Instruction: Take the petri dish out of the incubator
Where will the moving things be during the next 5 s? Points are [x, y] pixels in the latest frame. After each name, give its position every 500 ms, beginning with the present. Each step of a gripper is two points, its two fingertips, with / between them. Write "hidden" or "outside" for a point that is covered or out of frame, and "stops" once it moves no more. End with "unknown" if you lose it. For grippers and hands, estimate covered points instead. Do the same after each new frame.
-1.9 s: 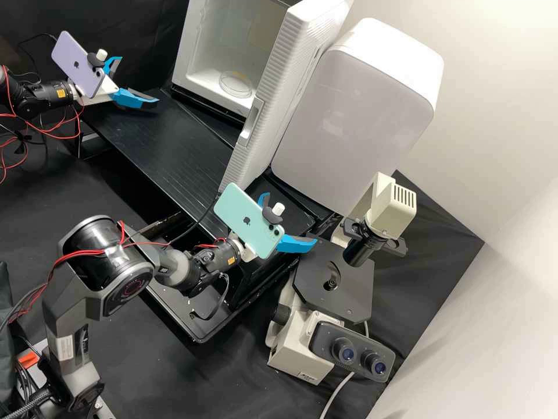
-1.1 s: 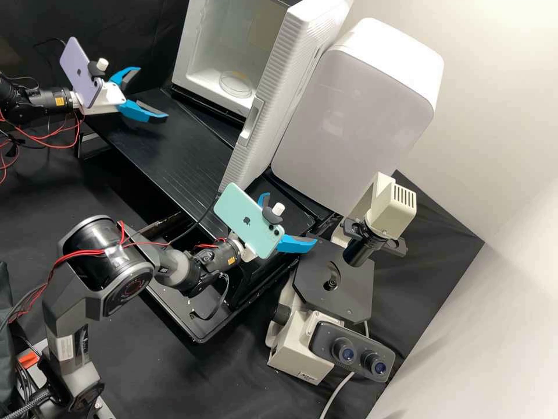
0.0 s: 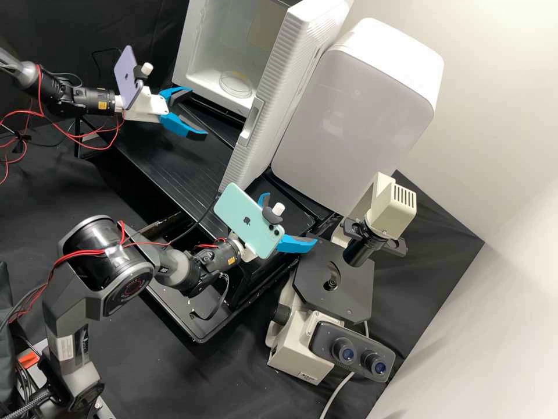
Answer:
left gripper: [192, 90]/[208, 134] [196, 79]/[223, 116] [208, 83]/[235, 118] [211, 82]/[239, 115] [208, 66]/[242, 97] [206, 61]/[242, 91] [211, 65]/[247, 94] [216, 68]/[251, 97] [220, 72]/[254, 100] stops

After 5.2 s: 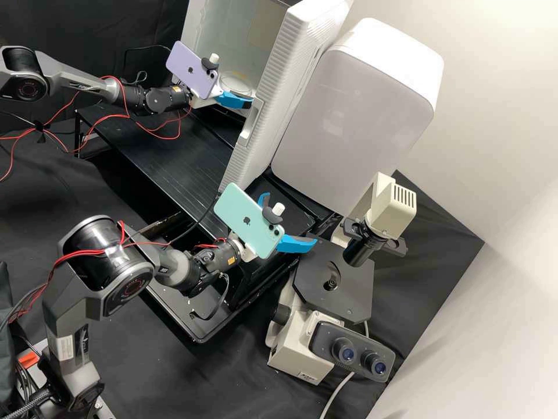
clear petri dish: [235, 87] [235, 87] [235, 87] [235, 87] [235, 87] [235, 86] [235, 85] [234, 86] [231, 89] [224, 97] [203, 109]
left gripper: [219, 75]/[253, 102] [219, 75]/[253, 102] [219, 75]/[253, 102] [219, 75]/[253, 102] [219, 74]/[253, 101] [221, 72]/[253, 98] [224, 70]/[253, 93] [223, 71]/[251, 95] [222, 74]/[248, 99] [217, 82]/[240, 109] [198, 91]/[217, 122]

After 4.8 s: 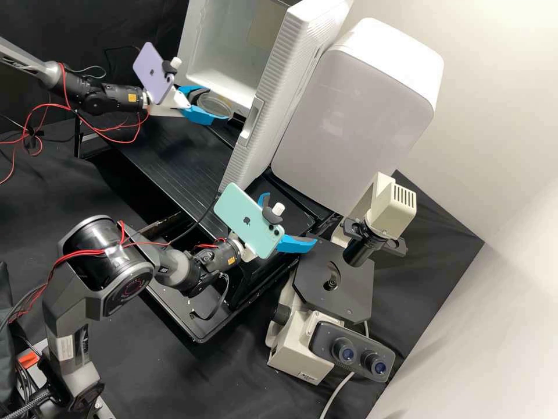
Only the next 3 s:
clear petri dish: [215, 107] [185, 112] [172, 134] [170, 145] [169, 151] stops
left gripper: [209, 90]/[229, 120] [180, 93]/[199, 126] [169, 114]/[183, 145] [168, 126]/[181, 157] [167, 130]/[179, 165] [165, 125]/[179, 169] [166, 127]/[179, 177]

